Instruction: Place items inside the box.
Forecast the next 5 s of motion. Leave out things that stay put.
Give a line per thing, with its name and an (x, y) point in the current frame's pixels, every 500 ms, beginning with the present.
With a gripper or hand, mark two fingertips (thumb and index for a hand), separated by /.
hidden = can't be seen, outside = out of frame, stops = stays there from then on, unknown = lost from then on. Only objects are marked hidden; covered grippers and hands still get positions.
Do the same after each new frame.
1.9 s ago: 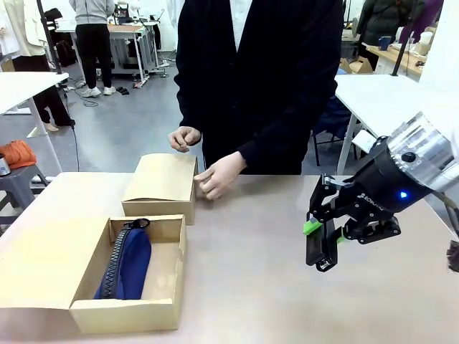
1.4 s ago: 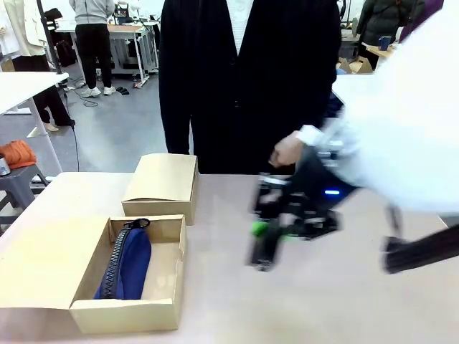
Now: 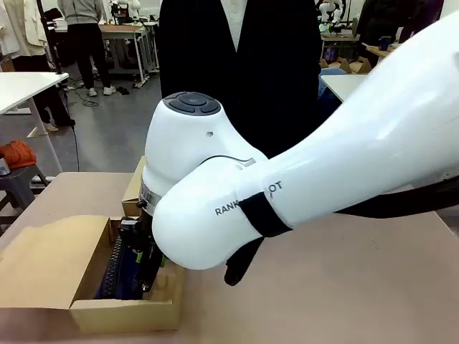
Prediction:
black stapler: (149, 272) (155, 278) (158, 282) stops
robot's right gripper: (161, 264)/(142, 259) (157, 270)/(135, 265) (169, 266)/(128, 257) (177, 250)/(134, 236) (183, 244)/(142, 225) (183, 244)/(142, 225) (191, 225)/(155, 199) (264, 169)/(253, 125) (394, 188)/(420, 145) (414, 204)/(431, 170) (415, 203)/(439, 167)

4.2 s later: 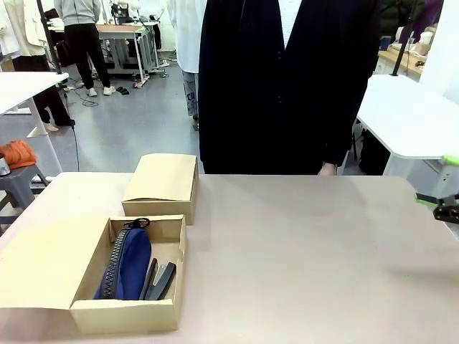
hand on the left: outside outside (225, 182)/(219, 192) (224, 182)/(218, 192) (221, 180)/(215, 190) (217, 179)/(210, 189) (213, 180)/(207, 191) (209, 182)/(203, 192) outside outside outside
hand on the right: (317, 178)/(321, 188) (314, 177)/(319, 188) (312, 176)/(317, 187) (310, 176)/(315, 187) (306, 177)/(311, 188) (302, 178)/(307, 188) (299, 179)/(304, 189) (296, 180)/(301, 190) (299, 180)/(304, 191) (304, 181)/(309, 191) (306, 181)/(311, 191)
robot's left gripper: outside outside outside outside (22, 120)/(44, 156) outside/(5, 191) outside outside/(4, 204) outside outside outside/(1, 255)
robot's right gripper: (416, 194)/(443, 156) (415, 202)/(437, 167) stops

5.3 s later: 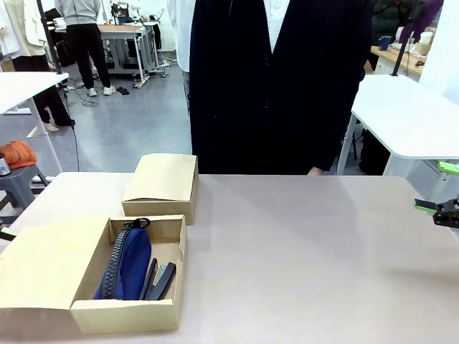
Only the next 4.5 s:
cardboard box with hinged lid: (96, 272) (94, 265) (94, 257) (119, 261) (129, 269) (133, 274) (133, 272) stops
hand on the right: (306, 181)/(311, 191) (312, 181)/(317, 191) stops
robot's left gripper: outside/(13, 243) outside/(15, 225) (3, 261)/(31, 223) (49, 248)/(73, 211) (135, 246)/(149, 213) (152, 268)/(167, 236) (139, 252)/(152, 222) (48, 230)/(73, 214) (8, 223)/(26, 242) (19, 217)/(32, 241)

